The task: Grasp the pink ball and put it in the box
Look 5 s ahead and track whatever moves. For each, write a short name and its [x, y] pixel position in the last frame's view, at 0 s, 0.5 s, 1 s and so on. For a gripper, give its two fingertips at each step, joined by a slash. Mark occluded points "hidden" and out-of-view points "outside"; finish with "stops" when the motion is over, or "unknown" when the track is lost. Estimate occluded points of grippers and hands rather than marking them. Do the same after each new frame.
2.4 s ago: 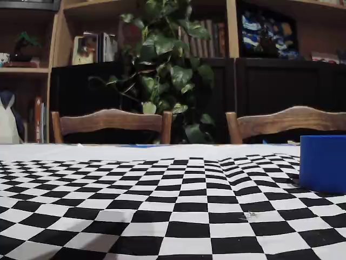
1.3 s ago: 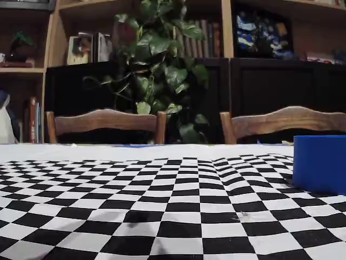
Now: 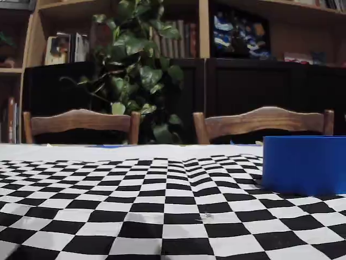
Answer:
pink faceted ball: hidden hidden hidden hidden [250, 192] [225, 193] [195, 193] [172, 193] [158, 193] [157, 193] [155, 193]

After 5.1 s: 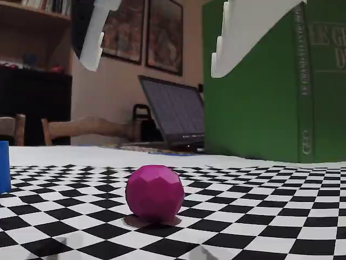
white robot gripper: [92, 70]/[216, 76] [89, 114]/[219, 123] [92, 120]/[218, 128] [95, 126]/[217, 134] [98, 133]/[216, 141] [101, 141]/[215, 149] [104, 148]/[214, 155] [108, 149]/[212, 156] [110, 153]/[211, 159] [111, 160]/[211, 166] [113, 167]/[210, 173]

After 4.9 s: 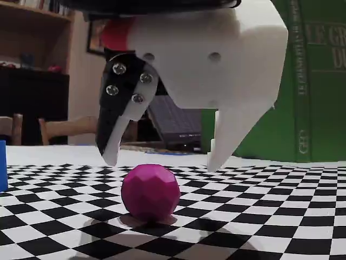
pink faceted ball: [150, 193] [150, 193] [159, 193] [161, 193] [161, 193] [162, 193] [163, 192] [165, 192] [171, 191] [176, 191] [179, 182]
white robot gripper: [112, 165]/[210, 171] [113, 173]/[210, 179] [113, 174]/[210, 180] [113, 178]/[210, 184] [114, 183]/[210, 189] [114, 185]/[210, 192] [115, 188]/[210, 194] [118, 190]/[210, 196] [129, 192]/[210, 196] [141, 194]/[211, 196] [148, 187]/[211, 187]

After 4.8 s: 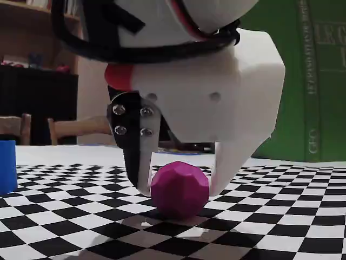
pink faceted ball: [180, 190] [179, 169] [179, 147] [179, 127] [178, 109] [178, 106] [178, 107] [178, 105] [178, 99] [179, 92] [179, 91]
white robot gripper: [148, 195]/[211, 196] [148, 174]/[211, 174] [148, 153]/[211, 153] [148, 133]/[211, 133] [147, 116]/[210, 116] [146, 113]/[210, 112] [146, 113]/[210, 113] [147, 111]/[210, 111] [147, 105]/[210, 104] [148, 99]/[210, 98] [148, 97]/[210, 97]

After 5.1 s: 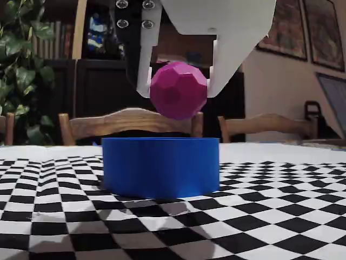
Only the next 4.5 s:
pink faceted ball: [178, 90] [178, 90] [178, 90] [178, 89] [179, 89] [179, 94] [179, 100] [179, 107] [180, 111] [180, 111]
white robot gripper: [148, 97]/[210, 97] [146, 97]/[209, 97] [147, 97]/[209, 96] [149, 96]/[208, 95] [151, 95]/[206, 94] [154, 99]/[205, 99] [156, 104]/[204, 104] [157, 111]/[203, 111] [158, 114]/[203, 114] [158, 115]/[203, 114]

